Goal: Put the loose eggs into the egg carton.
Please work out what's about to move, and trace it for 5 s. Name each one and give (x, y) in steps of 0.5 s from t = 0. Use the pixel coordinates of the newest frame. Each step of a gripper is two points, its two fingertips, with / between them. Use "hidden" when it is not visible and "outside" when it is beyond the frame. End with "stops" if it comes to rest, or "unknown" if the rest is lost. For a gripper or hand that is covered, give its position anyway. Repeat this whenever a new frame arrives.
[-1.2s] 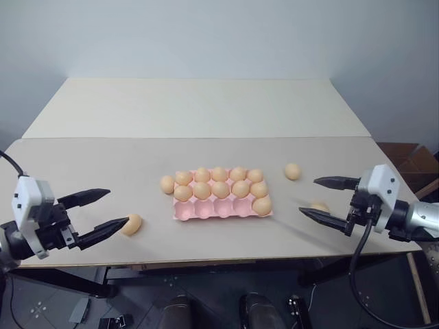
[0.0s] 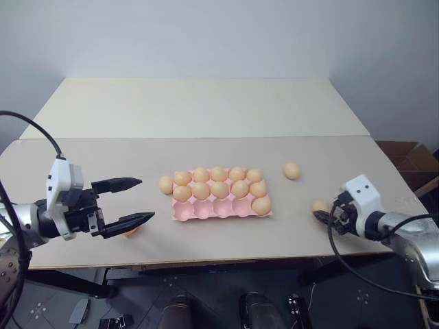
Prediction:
beige egg: (320, 208) (289, 201) (245, 203) (240, 207) (239, 207) (240, 207) (238, 206) hidden (239, 206) stops
beige egg: (292, 171) (292, 171) (292, 171) (290, 171) (289, 170) (286, 164) (254, 173) (220, 203) stops
left gripper: (143, 181)/(155, 213) (141, 182)/(153, 214) (132, 185)/(145, 217) (118, 189)/(133, 219) (116, 186)/(131, 215) (122, 183)/(136, 214) (122, 184)/(136, 216) (120, 185)/(135, 217) (112, 190)/(129, 220) (100, 194)/(120, 219) (103, 206)/(125, 223)
right gripper: (327, 204)/(313, 212) (295, 195)/(282, 204) (268, 183)/(252, 199) (302, 175)/(283, 199) (308, 176)/(293, 195) (287, 158)/(273, 167) (258, 168)/(244, 178) (245, 182)/(230, 201) (289, 173)/(273, 198) (308, 180)/(296, 208) (303, 178)/(291, 207)

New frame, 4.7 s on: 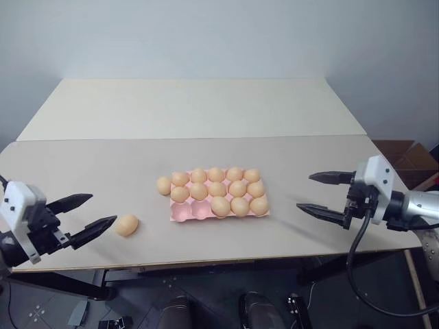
beige egg: (126, 225) (126, 225) (139, 208) (193, 206) (203, 207) stops
beige egg: (163, 186) (163, 186) (165, 185) hidden (165, 185) (168, 185) (169, 184) (167, 184) (160, 184) (155, 188) (179, 204)
left gripper: (93, 195)/(117, 217) (109, 213)/(129, 227) (132, 203)/(144, 213) (188, 198)/(198, 210) (174, 184)/(189, 206) (110, 197)/(129, 219) (125, 187)/(145, 205) (149, 178)/(168, 191) (155, 179)/(170, 189) (152, 182)/(164, 195) (168, 191)/(179, 211)
right gripper: (308, 177)/(296, 205) (300, 179)/(288, 208) (299, 176)/(285, 204) (296, 171)/(281, 200) (293, 169)/(277, 198) (292, 171)/(278, 200) (292, 169)/(278, 198) (291, 167)/(276, 198) (290, 168)/(275, 198) stops

